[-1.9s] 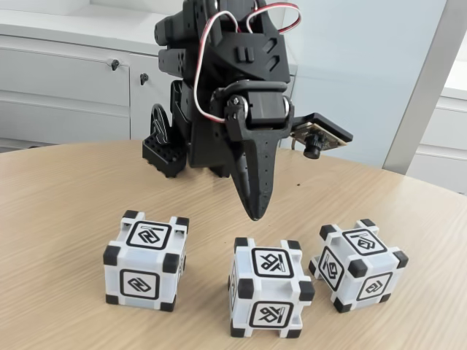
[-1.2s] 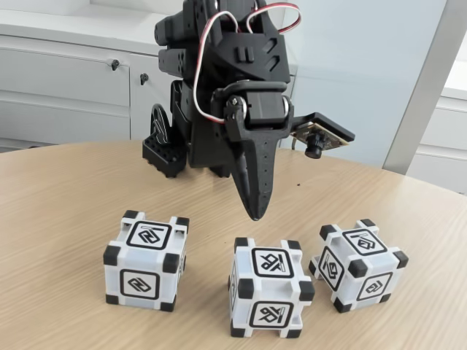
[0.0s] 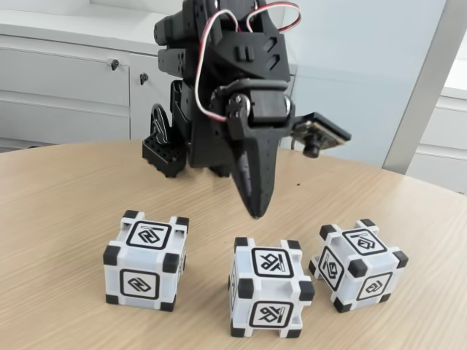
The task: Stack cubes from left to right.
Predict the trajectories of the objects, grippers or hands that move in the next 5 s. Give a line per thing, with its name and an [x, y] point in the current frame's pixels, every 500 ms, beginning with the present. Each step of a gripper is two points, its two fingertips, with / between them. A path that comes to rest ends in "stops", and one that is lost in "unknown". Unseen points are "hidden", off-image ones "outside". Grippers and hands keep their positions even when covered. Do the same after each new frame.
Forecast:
white cube with spiral symbol: [358, 265] [358, 265] [358, 265] [358, 265] [358, 265] [357, 265] [354, 264] [350, 265] [351, 268] [355, 271] [399, 225]
white cube with crossed symbol: [269, 287] [269, 287] [269, 287] [269, 287] [269, 287] [269, 287] [269, 287] [271, 291] [277, 302] stops
black robot gripper: [254, 215]/[258, 217] [300, 78]/[314, 47] outside outside [319, 201]/[412, 201] [298, 220]/[390, 218] [290, 238]/[378, 235] [298, 254]/[378, 248] [319, 274]/[391, 272] [321, 273]/[396, 281] [351, 218]/[440, 218]

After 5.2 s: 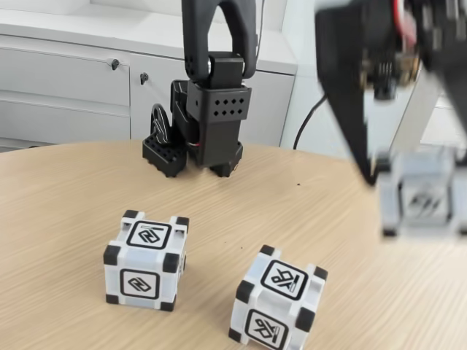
white cube with spiral symbol: [427, 193] [287, 192] [173, 196] [162, 211] [163, 201] [148, 190] [143, 199] [136, 202] [146, 200] [153, 199] [154, 199]
black robot gripper: [371, 182]/[466, 174] [246, 174]/[301, 180] [147, 172]/[162, 192] [152, 188]/[139, 218] [154, 181]/[140, 209] [139, 174]/[123, 200] [139, 174]/[125, 201] [139, 174]/[122, 202] [182, 180]/[199, 209] [211, 174]/[249, 212] [235, 190]/[326, 214]

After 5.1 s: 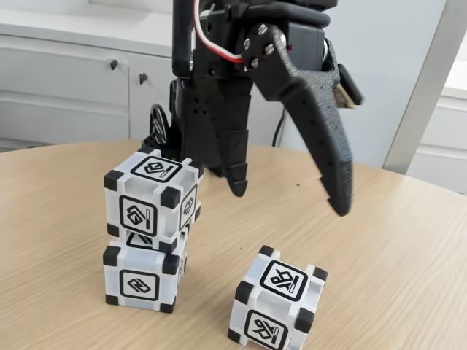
white cube with crossed symbol: [277, 302] [277, 302] [277, 302] [277, 302] [277, 302] [277, 302] [277, 302] [277, 302] [277, 302] [273, 303] [268, 301]
black robot gripper: [239, 195]/[343, 214] [231, 230]/[362, 236] [220, 260]/[329, 284] [225, 265]/[350, 294] [234, 265]/[375, 298] [258, 243]/[401, 284] [267, 237]/[405, 285] [257, 249]/[380, 305] [246, 262]/[355, 325] [242, 273]/[332, 334] [239, 280]/[312, 337]

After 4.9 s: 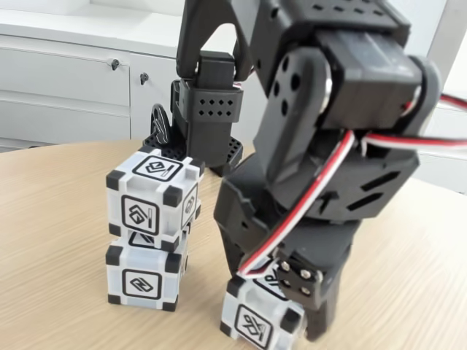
white cube with crossed symbol: [269, 303] [264, 292] [308, 175] [280, 59] [176, 68] [184, 112] [191, 100] [173, 95] [167, 104] [166, 114] [165, 125]
black robot gripper: [239, 283]/[313, 339] [238, 268]/[307, 329] [270, 158]/[371, 208] [255, 50]/[339, 78] [167, 71]/[213, 97] [175, 107]/[218, 145] [180, 93]/[224, 129] [166, 90]/[201, 123] [160, 96]/[195, 129] [158, 103]/[195, 138] [155, 110]/[194, 147]

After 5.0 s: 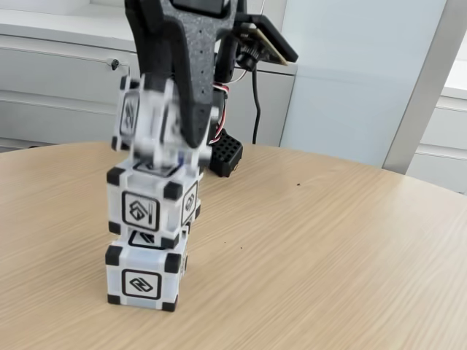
white cube with crossed symbol: [165, 125] [165, 137] stops
black robot gripper: [155, 110]/[194, 147] [157, 111]/[209, 140] [157, 97]/[207, 108] [225, 105]/[260, 110] [293, 114]/[314, 112] [361, 122]/[368, 114] [338, 156]/[343, 150] [314, 190]/[319, 186] [291, 212]/[295, 210] [269, 213]/[273, 214] [239, 219]/[242, 222]

